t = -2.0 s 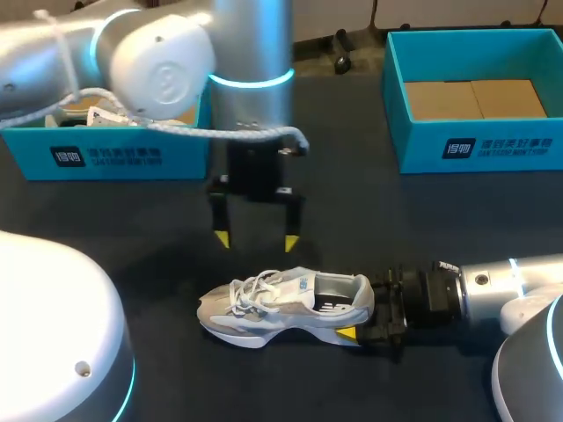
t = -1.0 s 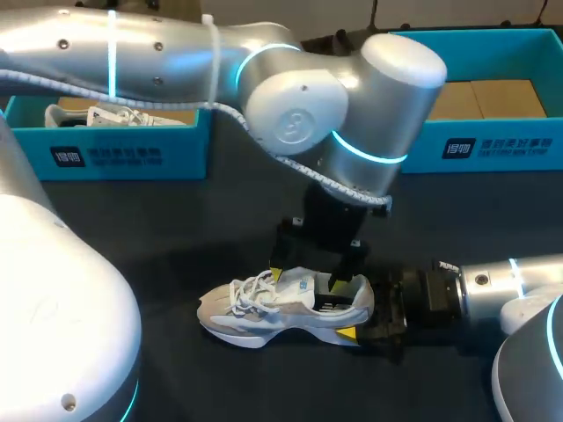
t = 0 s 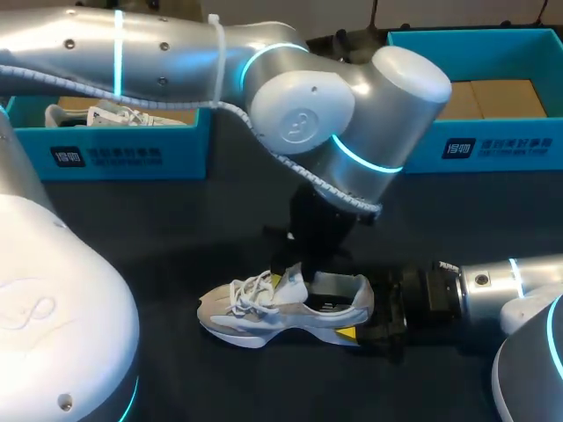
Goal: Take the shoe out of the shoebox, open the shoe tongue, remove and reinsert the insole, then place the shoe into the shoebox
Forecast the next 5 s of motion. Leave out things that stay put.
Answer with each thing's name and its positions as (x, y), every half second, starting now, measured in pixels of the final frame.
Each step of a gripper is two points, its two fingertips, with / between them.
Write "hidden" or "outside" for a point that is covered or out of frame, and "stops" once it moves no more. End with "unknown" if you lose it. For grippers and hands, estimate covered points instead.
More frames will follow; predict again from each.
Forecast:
robot's left gripper: (274, 285)/(288, 288) (253, 277)/(255, 277) (219, 282)/(221, 282) (194, 293)/(216, 292) (187, 273)/(215, 270) (199, 246)/(214, 248) (228, 248)/(229, 248) (236, 241)/(236, 242) (275, 251)/(275, 252) (290, 254)/(290, 254) (316, 276)/(316, 277)

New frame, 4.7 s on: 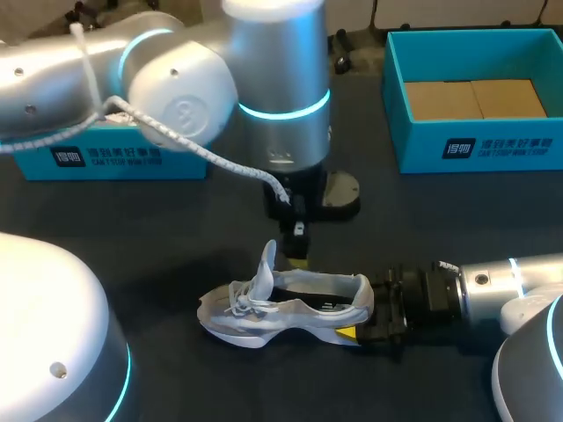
blue and black insole: (289, 312) (289, 312) (289, 312) (289, 312) (289, 312) (289, 312) (289, 311) (289, 308) (289, 304) (289, 300) (291, 296)
robot's left gripper: (301, 265)/(301, 266) (322, 277)/(321, 278) (326, 294)/(326, 295) (311, 311)/(310, 311) (298, 323)/(298, 324) (299, 316)/(297, 328) (298, 312)/(297, 322) (298, 307)/(298, 309) (297, 302)/(297, 303) (292, 296)/(292, 298) (298, 286)/(298, 287)

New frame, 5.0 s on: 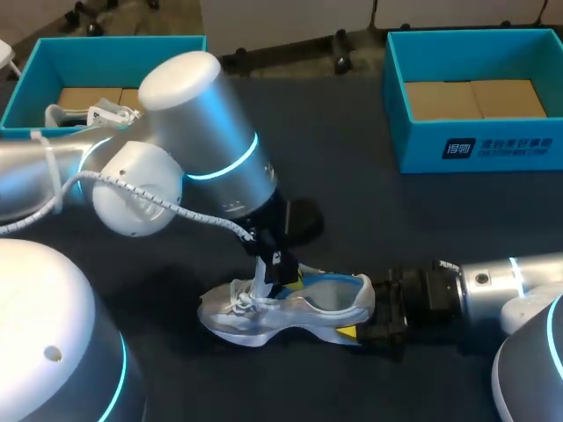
blue and black insole: (291, 296) (297, 295) (304, 294) (307, 294) (308, 295) (308, 295) (308, 295) (308, 295) (310, 291) (331, 276) (363, 253)
robot's left gripper: (298, 286)/(298, 287) (292, 282)/(292, 284) (315, 282)/(315, 287) (322, 272)/(323, 305) (313, 275)/(315, 308) (319, 281)/(321, 307) (326, 282)/(327, 307) (329, 282)/(330, 305) (334, 285)/(335, 295) (351, 271)/(351, 273) (387, 245)/(387, 248)

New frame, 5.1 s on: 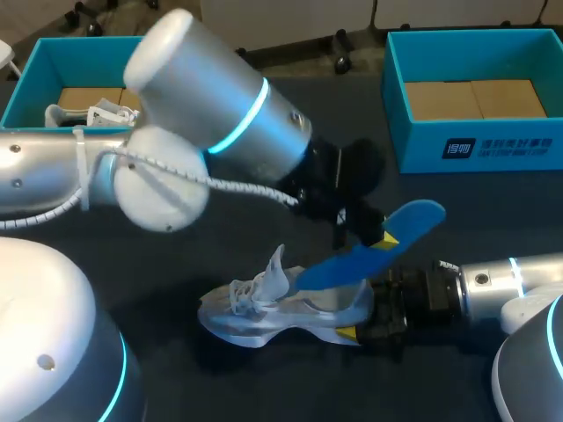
blue and black insole: (369, 249) (371, 229) (359, 216) (358, 194) (350, 175) (320, 157) (278, 135) (273, 135) stops
robot's left gripper: (393, 242)/(393, 245) (392, 222)/(392, 224) (372, 213)/(372, 216) (382, 171)/(381, 174) (363, 181)/(362, 184) (336, 128)/(335, 130) (282, 109)/(282, 111) (278, 111)/(277, 113) stops
robot's right gripper: (336, 330)/(336, 293) (336, 329)/(336, 293) (336, 329)/(336, 293) (336, 329)/(336, 293) (336, 330)/(336, 293) (336, 330)/(336, 293) (336, 330)/(336, 293) (337, 329)/(337, 290) (352, 326)/(353, 282) (357, 319)/(356, 274) (349, 311)/(348, 266)

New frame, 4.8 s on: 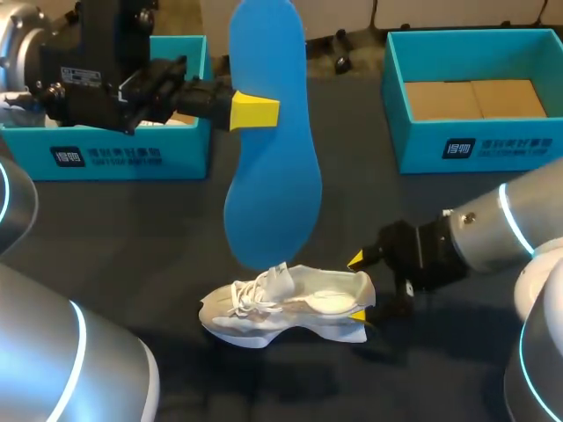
white and beige sneaker: (288, 307) (288, 307) (288, 307) (288, 307) (288, 307) (288, 307) (288, 307) (287, 307) (284, 300) (287, 293) (291, 291)
robot's right gripper: (353, 316)/(351, 272) (349, 310)/(346, 265) (347, 318)/(342, 272) (347, 318)/(343, 272) (339, 305)/(334, 258) (325, 293)/(319, 250) (319, 296)/(314, 258) (317, 289)/(316, 281) (317, 284)/(317, 282) (322, 283)/(323, 282) (329, 286)/(330, 284)

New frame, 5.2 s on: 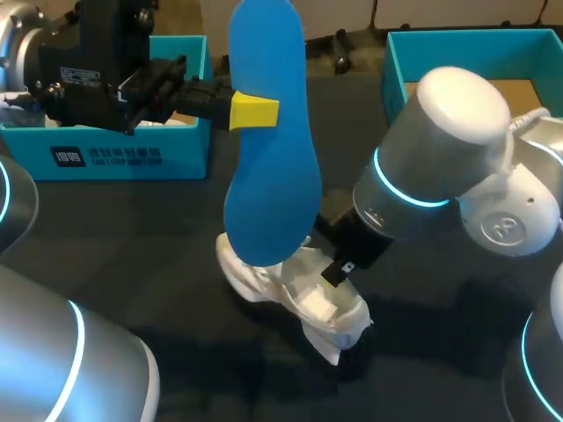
white and beige sneaker: (292, 289) (306, 294) (310, 288) (305, 294) (300, 300) stops
robot's right gripper: (329, 285)/(330, 284) (338, 304)/(340, 304) (333, 310)/(336, 310) (325, 316)/(327, 316) (323, 320)/(325, 320) (310, 314)/(332, 316) (314, 291)/(354, 302) (326, 280)/(361, 296) (341, 239)/(357, 268) (347, 230)/(354, 262) (338, 206)/(345, 241)

